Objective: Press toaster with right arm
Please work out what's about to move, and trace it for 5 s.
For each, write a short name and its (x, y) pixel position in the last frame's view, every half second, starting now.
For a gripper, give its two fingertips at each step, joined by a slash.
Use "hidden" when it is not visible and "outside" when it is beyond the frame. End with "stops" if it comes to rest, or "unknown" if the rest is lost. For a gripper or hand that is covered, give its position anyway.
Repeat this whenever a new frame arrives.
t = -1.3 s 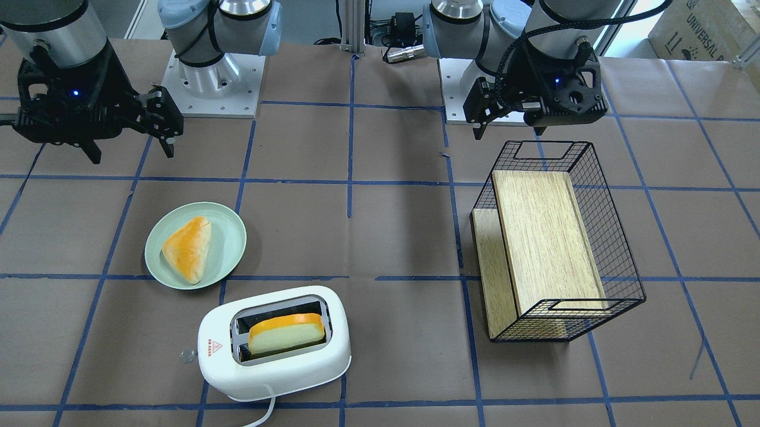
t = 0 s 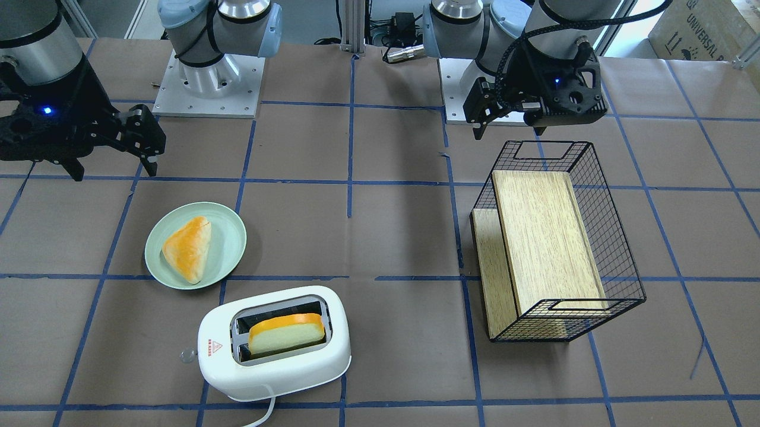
toaster lever knob: (188, 355) (188, 355) (188, 355) (188, 355) (188, 355) (190, 358) (191, 363) stops
robot's right gripper: (154, 174)/(86, 179) (129, 220)/(96, 226) (115, 306)/(115, 306) (165, 342)/(164, 342) (182, 352)/(182, 352) (190, 361)/(190, 361) (193, 367)/(193, 367) stops

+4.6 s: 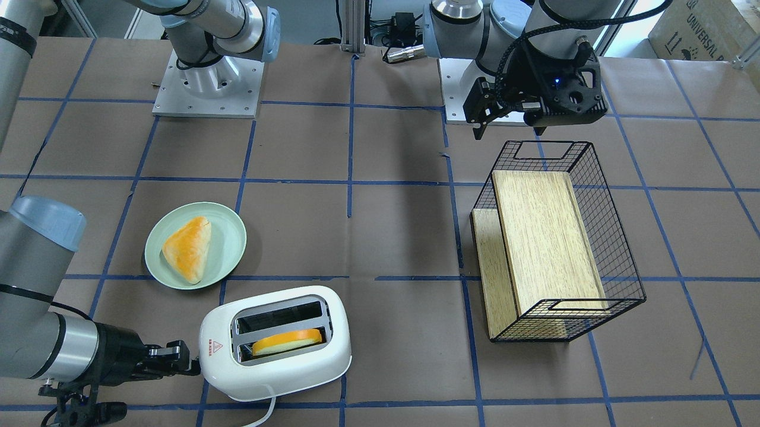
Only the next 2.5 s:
toaster lever knob: (195, 369) (192, 363) (189, 356) stops
robot's right gripper: (200, 369)/(200, 369) (188, 373)/(186, 373) (153, 331)/(94, 350) (161, 258)/(89, 278) (177, 173)/(109, 185) (182, 148)/(116, 157)

